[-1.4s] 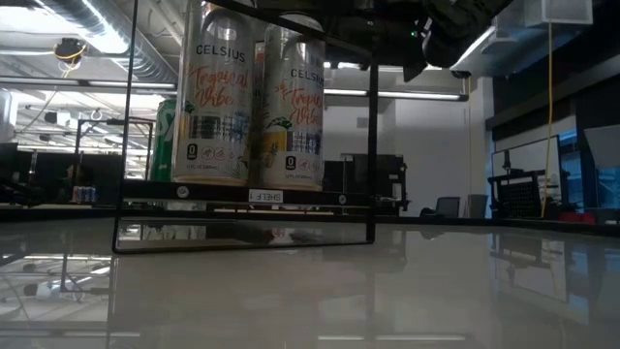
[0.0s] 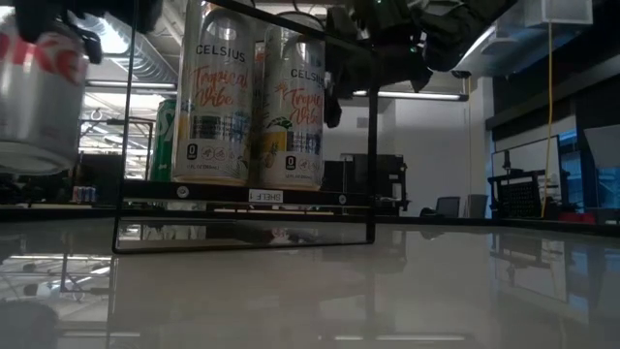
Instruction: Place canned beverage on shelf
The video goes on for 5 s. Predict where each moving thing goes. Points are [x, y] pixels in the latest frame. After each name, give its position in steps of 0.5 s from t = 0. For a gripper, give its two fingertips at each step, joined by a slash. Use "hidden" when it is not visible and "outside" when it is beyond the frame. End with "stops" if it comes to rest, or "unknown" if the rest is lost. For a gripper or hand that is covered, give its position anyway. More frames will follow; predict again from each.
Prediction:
silver Diet Coke can: [35, 99] [82, 110] [130, 122] [158, 130] [159, 131] stops
robot's left gripper: [42, 80]/[24, 39] [103, 103]/[110, 77] [139, 117]/[159, 96] [139, 120]/[164, 101] [138, 121]/[166, 102] [144, 122]/[173, 101] [146, 125]/[180, 100] [148, 114]/[181, 85] [126, 77]/[150, 36] [77, 76]/[91, 45] [67, 138]/[80, 116]
robot's right gripper: [274, 69]/[277, 105] [288, 118]/[295, 141] [297, 138]/[306, 156] stops

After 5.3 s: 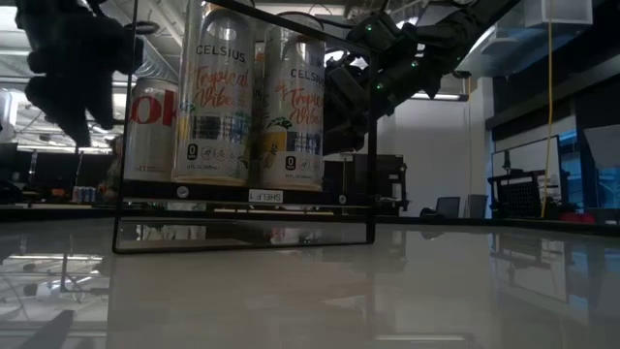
silver Diet Coke can: [155, 134] [170, 136] [180, 137] stops
robot's left gripper: [87, 146]/[106, 130] [116, 143]/[139, 123] [131, 149]/[152, 133] [126, 130]/[134, 109] [125, 109]/[121, 86] [137, 100]/[137, 71] stops
robot's right gripper: [297, 139]/[306, 156] [297, 139]/[306, 155] [297, 139]/[306, 155] [322, 90]/[329, 113] outside/[411, 44] outside/[548, 48] outside outside outside outside outside

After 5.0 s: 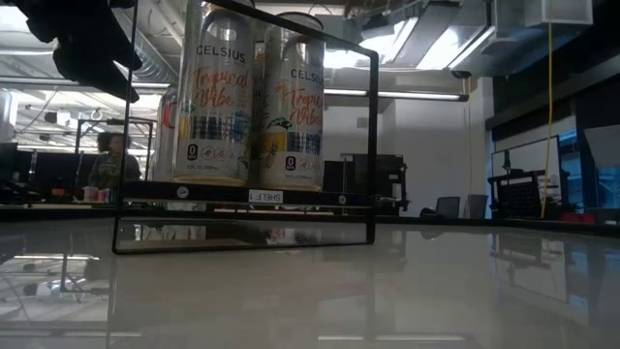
silver Diet Coke can: hidden hidden hidden hidden [511, 173] [419, 176] [399, 185] [398, 186] stops
robot's left gripper: [139, 98]/[139, 67] [139, 98]/[139, 67] [139, 98]/[139, 67] [139, 98]/[139, 67] [138, 99]/[138, 67] [138, 99]/[138, 67] [138, 99]/[138, 67] [147, 83]/[142, 51] [177, 19]/outside [161, 41]/[145, 10] [158, 69]/[141, 39]
robot's right gripper: outside outside outside outside [508, 153]/[485, 155] [431, 159]/[416, 162] [404, 174]/[389, 172] [408, 177]/[390, 175] [407, 177]/[388, 175] [394, 173]/[378, 170] [395, 173]/[378, 171]

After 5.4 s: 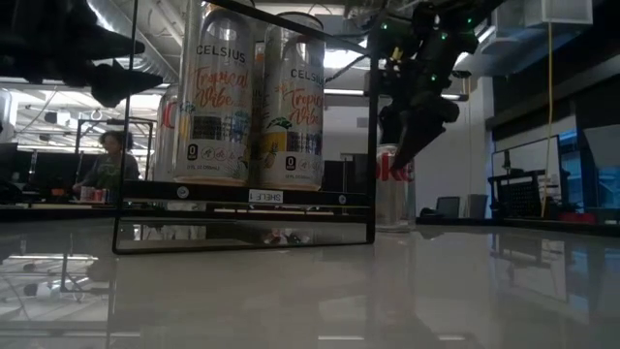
robot's right gripper: [395, 168]/[379, 165] [408, 94]/[395, 104] [430, 100]/[422, 114] [429, 137]/[422, 152] [424, 157]/[419, 170] [405, 174]/[400, 186] [379, 178]/[378, 189] [378, 180]/[378, 191] [379, 183]/[379, 193] [370, 186]/[382, 193] [370, 182]/[390, 193]

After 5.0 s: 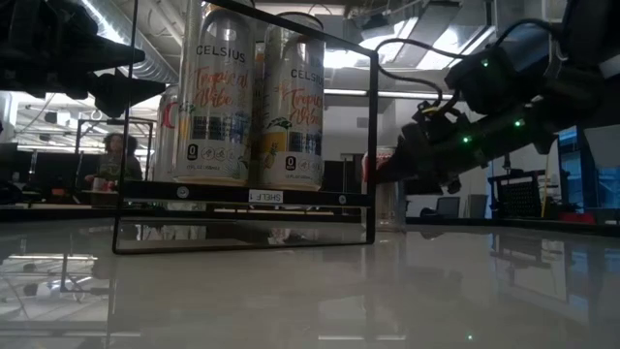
robot's right gripper: [370, 182]/[390, 193] [371, 183]/[389, 192] [372, 186]/[381, 189] [374, 187]/[374, 187] [389, 184]/[376, 192] [403, 180]/[384, 192] [404, 186]/[384, 198] [400, 175]/[386, 190] [394, 172]/[384, 188] [393, 168]/[385, 190] [386, 169]/[385, 194]

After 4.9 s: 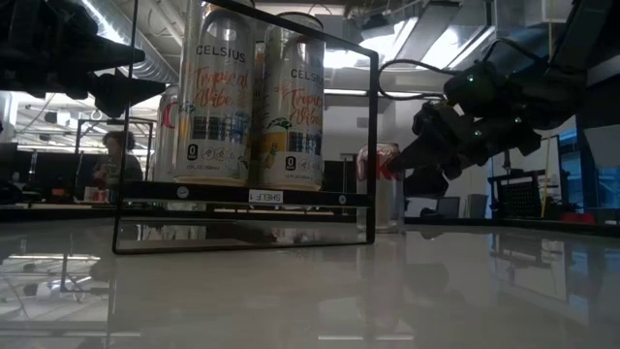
robot's right gripper: [387, 168]/[386, 194] [379, 177]/[385, 193] [366, 180]/[378, 191] [354, 189]/[373, 194] [360, 198]/[372, 200] [367, 204]/[361, 198] [379, 199]/[364, 201] [383, 199]/[364, 204] [384, 190]/[363, 199] [389, 172]/[367, 182] [382, 174]/[367, 184]

